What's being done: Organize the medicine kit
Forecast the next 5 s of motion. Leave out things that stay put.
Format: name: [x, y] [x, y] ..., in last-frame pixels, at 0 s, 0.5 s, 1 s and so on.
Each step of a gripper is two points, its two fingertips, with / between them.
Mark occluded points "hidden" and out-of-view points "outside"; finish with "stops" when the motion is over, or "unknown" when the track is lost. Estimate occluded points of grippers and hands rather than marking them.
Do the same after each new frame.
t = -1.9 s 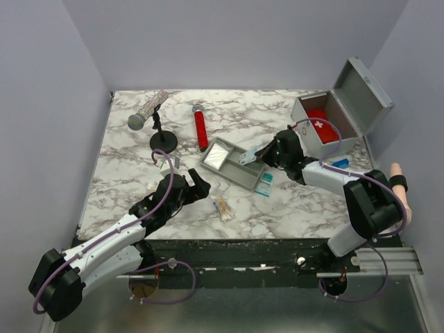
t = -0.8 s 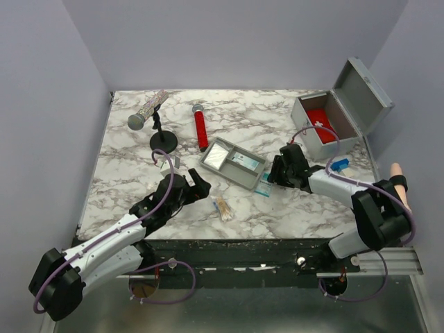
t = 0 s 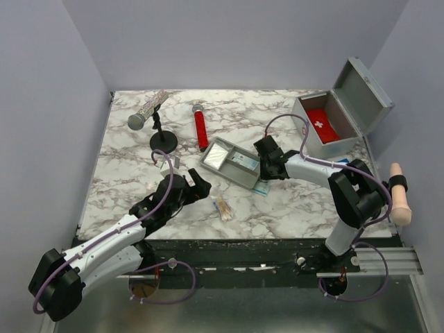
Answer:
teal and white packet: [263, 185] [272, 178] [260, 159] [251, 156] [246, 158] hidden hidden [244, 161] hidden hidden hidden
robot's left gripper: [191, 190]/[210, 184] [191, 190]/[209, 184] [191, 190]/[209, 184] [191, 188]/[209, 183] [190, 189]/[208, 184] [188, 190]/[206, 184] [179, 189]/[196, 181] [179, 191]/[196, 182] stops
robot's right gripper: [266, 176]/[268, 176] [279, 174]/[279, 174] [257, 146]/[257, 146] [242, 142]/[242, 142] [235, 152]/[245, 135] [220, 155]/[234, 141] [217, 210]/[231, 198] [227, 209]/[231, 206] [237, 175]/[240, 173] [243, 170]/[245, 167] [242, 174]/[253, 162]

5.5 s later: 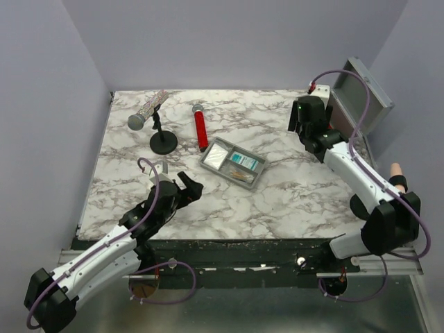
teal and white packet: [244, 161] [244, 161] [244, 161] [244, 162] [243, 164] [241, 168] [240, 171] [240, 171] [242, 171] [242, 158] [252, 148]
bag of cotton swabs: [241, 176] [241, 176] [241, 176] [240, 176] [236, 178] [233, 181] [230, 183] [230, 183] [232, 183] [229, 170] [237, 160]
grey divided tray: [233, 163] [233, 163] [233, 163] [233, 164] [231, 165] [229, 167] [228, 169] [228, 169] [230, 168] [227, 152] [235, 141]
white gauze packet: [216, 156] [216, 156] [216, 156] [216, 156] [215, 156] [214, 157] [214, 157] [214, 157] [215, 156] [211, 137] [217, 124]
silver metal medicine case with lid: [338, 114] [335, 116] [332, 118] [318, 123] [289, 128] [285, 134] [284, 139] stops
red first aid pouch: [321, 126] hidden hidden [300, 136] [271, 143] [268, 149] [266, 154] [266, 154] [266, 154] [268, 154] hidden
robot's right gripper: [297, 121]/[317, 124] [312, 130]/[330, 132] [305, 136]/[312, 136] [282, 141]/[282, 141] [267, 157]/[267, 157] [262, 158]/[275, 152] [232, 166]/[239, 161] [227, 168]/[233, 163] [230, 170]/[230, 170] [224, 154]/[224, 154] [238, 137]/[238, 137]

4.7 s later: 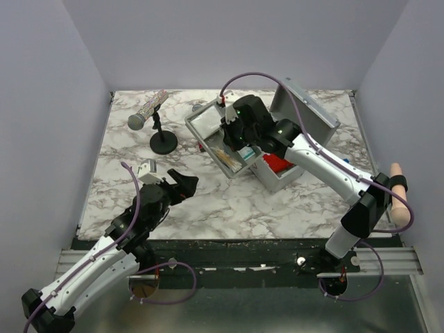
teal and white packet: [242, 147] [260, 149] [278, 150] [283, 152] [285, 154] [286, 155] hidden hidden hidden [258, 162] hidden
bag of cotton swabs: [227, 160] [245, 160] [264, 160] [269, 162] [270, 163] [271, 165] [271, 166] [271, 167] [261, 171] [250, 174] hidden
grey divided tray: [224, 139] [245, 143] [265, 146] [270, 148] [271, 149] [272, 150] [271, 151] [270, 152] [258, 155] [245, 159] hidden
white gauze packet: [207, 122] [226, 127] [246, 131] [251, 133] [253, 135] [254, 137] [252, 137] [249, 138] [237, 142] [226, 147] hidden
silver metal medicine case with lid: [286, 138] [284, 139] [281, 139] [281, 139] [281, 139] [281, 140] [280, 140] [279, 140] [267, 142] [254, 146] [250, 150]
robot's left gripper: [180, 184]/[197, 178] [181, 186]/[198, 179] [183, 188]/[201, 181] [186, 188]/[203, 181] [187, 188]/[204, 182] [187, 188]/[205, 182] stops
robot's right gripper: [225, 141]/[225, 141] [253, 135]/[253, 135] [268, 145]/[268, 145] [276, 145]/[276, 145] [270, 149]/[270, 149] [270, 149]/[275, 147] [260, 146]/[269, 142] [246, 158]/[254, 153] [238, 166]/[241, 163] [220, 165]/[228, 158] [278, 101]/[293, 99]

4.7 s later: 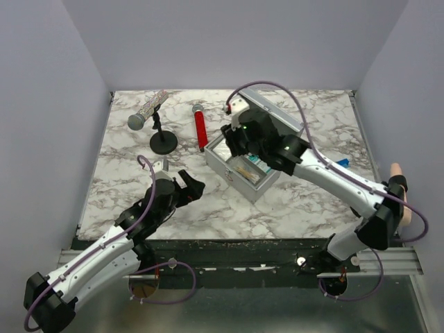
silver metal medicine case with lid: [251, 147] [249, 151] [247, 156] [244, 160] [244, 160] [244, 160] [244, 160] [244, 160] [245, 160] [240, 153] [238, 149]
robot's left gripper: [185, 190]/[203, 184] [187, 191]/[205, 185] [190, 192]/[208, 186] [192, 191]/[210, 185] [200, 186]/[216, 182] [210, 179]/[222, 179] [219, 179]/[229, 177] [223, 174]/[231, 174] [225, 174]/[233, 173] [230, 173]/[237, 172] [222, 157]/[233, 160]
robot's right gripper: [228, 142]/[238, 135] [289, 104]/[303, 103] [284, 113]/[295, 112] [278, 132]/[288, 131] [253, 152]/[261, 150] [258, 153]/[267, 151] [263, 151]/[272, 151] [271, 156]/[280, 155] [282, 179]/[289, 179] [277, 161]/[286, 161] [277, 144]/[286, 145]

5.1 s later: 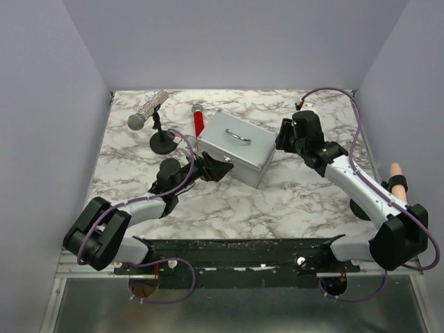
robot's left gripper: [220, 160]/[232, 163] [226, 175]/[234, 173] [225, 172]/[233, 170] [223, 164]/[232, 163] [231, 162]/[239, 162] [232, 163]/[239, 163] stops
robot's right gripper: [277, 140]/[287, 141] [272, 130]/[284, 131] [268, 132]/[279, 132] [266, 132]/[277, 133] [265, 133]/[276, 134] stops

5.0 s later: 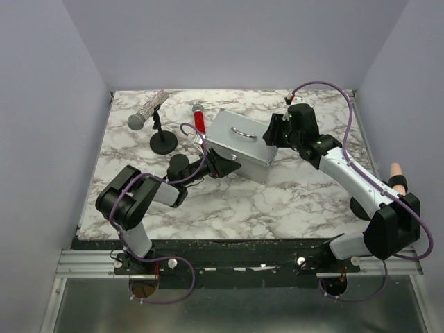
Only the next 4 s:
robot's left gripper: [235, 163]/[241, 163] [235, 164]/[241, 165] [235, 164]/[241, 165] [236, 162]/[242, 163] [236, 159]/[242, 160] [237, 156]/[243, 157] [236, 157]/[242, 158] [229, 158]/[235, 163] [163, 154]/[182, 145]
robot's right gripper: [265, 136]/[276, 137] [264, 136]/[276, 137] [264, 136]/[276, 137] [264, 137]/[276, 137] [264, 136]/[276, 137] [264, 137]/[276, 137] [264, 138]/[276, 138] [266, 138]/[277, 139] [283, 161]/[295, 161]

